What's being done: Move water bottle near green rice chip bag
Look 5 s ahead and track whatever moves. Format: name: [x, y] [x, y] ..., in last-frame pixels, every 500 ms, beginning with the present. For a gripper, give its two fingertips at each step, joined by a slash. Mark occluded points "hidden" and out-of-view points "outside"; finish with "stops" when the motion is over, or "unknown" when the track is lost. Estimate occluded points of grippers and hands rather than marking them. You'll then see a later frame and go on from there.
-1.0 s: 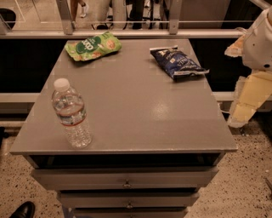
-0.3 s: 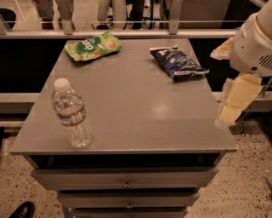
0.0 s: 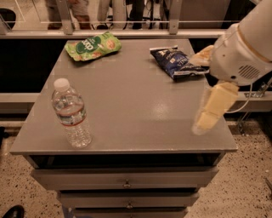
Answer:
clear water bottle: [72, 113] [72, 113] [72, 113] [72, 113] [72, 113] [72, 113] [72, 112] [74, 106] [80, 95] [90, 86] [101, 77]
robot gripper: [197, 132]/[190, 61] [154, 144]/[152, 68] [119, 155]/[122, 77] [99, 157]/[107, 85] [80, 155]/[93, 86] [64, 146]/[81, 88] [51, 126]/[67, 95] [54, 117]/[69, 91] [60, 104]/[76, 80] [72, 94]/[86, 72] [84, 85]/[97, 64]

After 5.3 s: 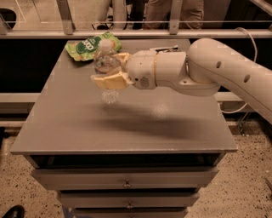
clear water bottle: [108, 72] [108, 55] [109, 39] [110, 28] [108, 28] [111, 30] [112, 32] [113, 34] stops
robot gripper: [92, 78]/[104, 58] [94, 60]/[105, 43] [95, 42]/[106, 29] [96, 30]/[106, 19] [96, 29]/[105, 18] [98, 31]/[108, 20] [99, 35]/[109, 22] [99, 39]/[110, 24] [98, 51]/[116, 23] [106, 53]/[127, 23] [124, 54]/[146, 16]

